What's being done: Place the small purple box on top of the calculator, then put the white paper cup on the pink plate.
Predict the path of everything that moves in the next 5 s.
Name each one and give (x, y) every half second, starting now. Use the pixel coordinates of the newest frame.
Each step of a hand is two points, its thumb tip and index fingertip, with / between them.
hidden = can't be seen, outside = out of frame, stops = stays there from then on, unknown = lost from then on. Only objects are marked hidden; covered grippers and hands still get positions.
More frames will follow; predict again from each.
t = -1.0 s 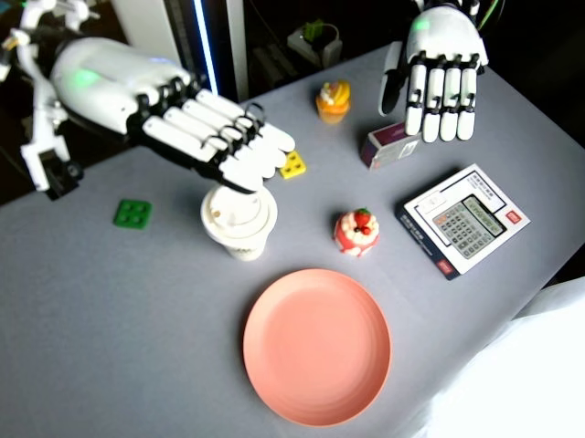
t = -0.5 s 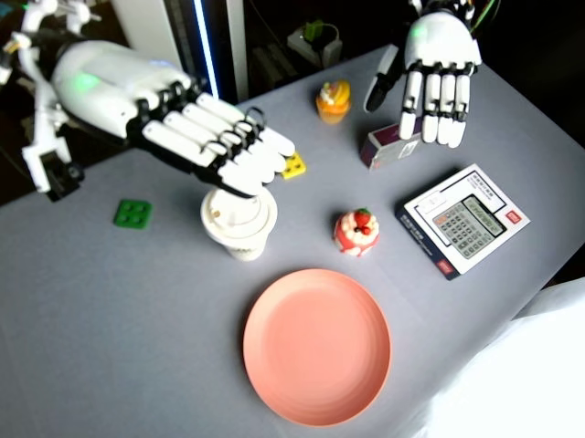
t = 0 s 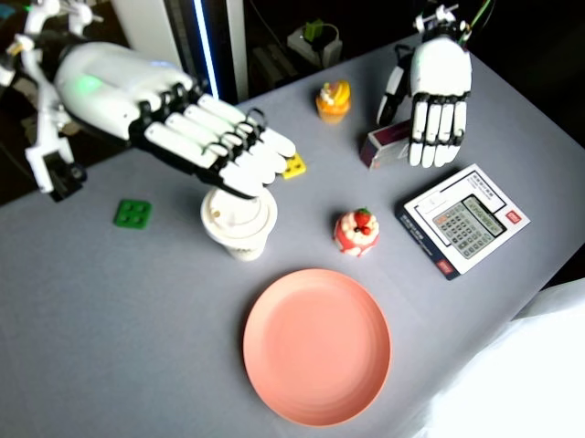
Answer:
small purple box: (394, 142) (390, 139) (439, 143) (469, 181) (468, 203) stops
white paper cup: (239, 220) (239, 220) (239, 220) (239, 220) (239, 220) (239, 220) (239, 220) (239, 220) (241, 219) (260, 225) (309, 281)
left robot hand: (223, 152)/(291, 151) (220, 156)/(288, 156) (220, 157)/(288, 157) (223, 155)/(292, 154) (220, 159)/(289, 160) (228, 170)/(291, 183) (235, 182)/(292, 207) (239, 195)/(297, 229) (232, 202)/(299, 236) (244, 210)/(310, 241) (287, 259)/(365, 312)
right robot hand: (382, 122)/(414, 162) (386, 126)/(395, 161) (428, 130)/(451, 164) (452, 177)/(479, 201) (454, 190)/(497, 233) (447, 172)/(508, 207) (440, 154)/(520, 181) (436, 145)/(525, 168) (440, 147)/(524, 171) (439, 147)/(521, 170) (436, 148)/(514, 170)

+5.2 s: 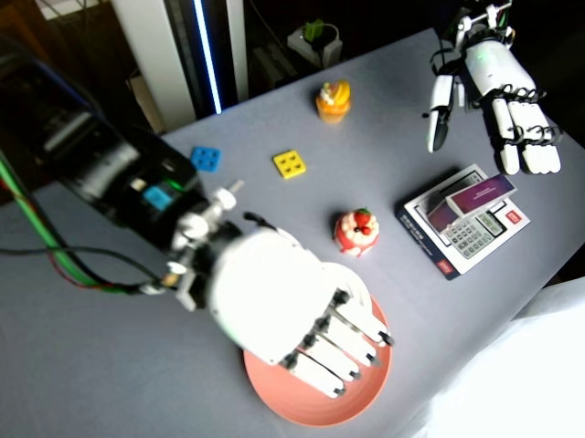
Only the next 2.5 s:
white paper cup: (329, 304) (331, 311) (333, 318) stops
left robot hand: (304, 278)/(388, 340) (313, 282)/(399, 350) (318, 275)/(406, 335) (308, 226)/(391, 220) (298, 178)/(376, 104) (291, 139)/(364, 11)
right robot hand: (434, 148)/(511, 171) (432, 147)/(507, 170) (430, 143)/(506, 163) (435, 125)/(516, 136) (439, 107)/(525, 109) (442, 93)/(533, 88)

